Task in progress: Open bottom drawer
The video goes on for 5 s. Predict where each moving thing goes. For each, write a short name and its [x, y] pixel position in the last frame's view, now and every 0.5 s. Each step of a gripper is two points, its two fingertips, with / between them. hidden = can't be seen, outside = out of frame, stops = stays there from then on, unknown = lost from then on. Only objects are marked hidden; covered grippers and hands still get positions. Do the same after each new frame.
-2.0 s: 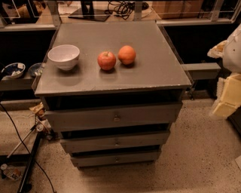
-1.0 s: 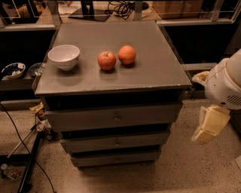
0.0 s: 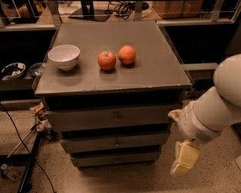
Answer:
robot gripper: [169, 115]/[172, 174] [167, 115]/[169, 175] [162, 117]/[162, 172] [157, 119]/[154, 171] [155, 125]/[151, 175] [154, 129]/[149, 178] [149, 134]/[144, 181] [145, 140]/[140, 185] [145, 141]/[140, 186] [142, 143]/[136, 185] [140, 146]/[133, 184]

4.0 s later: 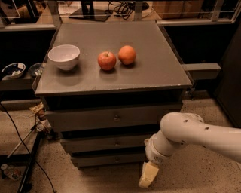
robot gripper: [145, 141]/[140, 186] [142, 143]/[136, 185] [140, 146]/[133, 184] [138, 147]/[130, 183] [138, 149]/[129, 184] [136, 150]/[127, 184] [134, 152]/[125, 183] [133, 153]/[124, 183] [130, 155]/[121, 185] [127, 154]/[118, 184] [127, 153]/[117, 181]

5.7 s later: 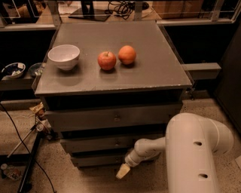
robot gripper: [127, 150]/[117, 178] [126, 150]/[116, 175] [124, 149]/[114, 174] [124, 150]/[115, 175] [126, 152]/[118, 179] [130, 155]/[122, 183] [135, 158]/[126, 186] [134, 156]/[125, 184] [132, 150]/[124, 177] [132, 151]/[123, 178] [130, 150]/[122, 177]

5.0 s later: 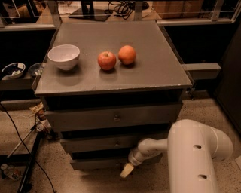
robot gripper: [130, 150]/[122, 177] [130, 154]/[124, 182] [133, 156]/[126, 185] [137, 158]/[130, 187] [135, 156]/[128, 185] [132, 154]/[125, 182] [131, 155]/[124, 184] [132, 156]/[126, 185] [135, 159]/[130, 188] [137, 162]/[134, 191] [137, 160]/[133, 189]

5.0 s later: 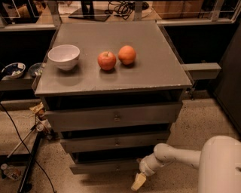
robot gripper: [137, 160]/[133, 189] [138, 155]/[131, 184] [138, 153]/[130, 182] [137, 154]/[130, 182] [134, 154]/[127, 182] [132, 154]/[125, 182] [130, 155]/[125, 184] [129, 157]/[124, 181] [128, 160]/[124, 177] [127, 164]/[125, 174] [127, 167]/[126, 170]

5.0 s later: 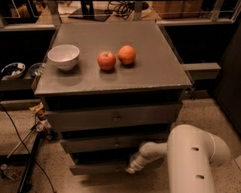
robot gripper: [127, 167]/[126, 170] [128, 165]/[126, 170] [129, 161]/[127, 170] [129, 162]/[128, 169] [129, 163]/[128, 169] [129, 164]/[129, 167] [129, 165]/[129, 167] [131, 171]/[131, 174] [133, 175]/[133, 178] [133, 173]/[133, 180] [134, 167]/[133, 189]

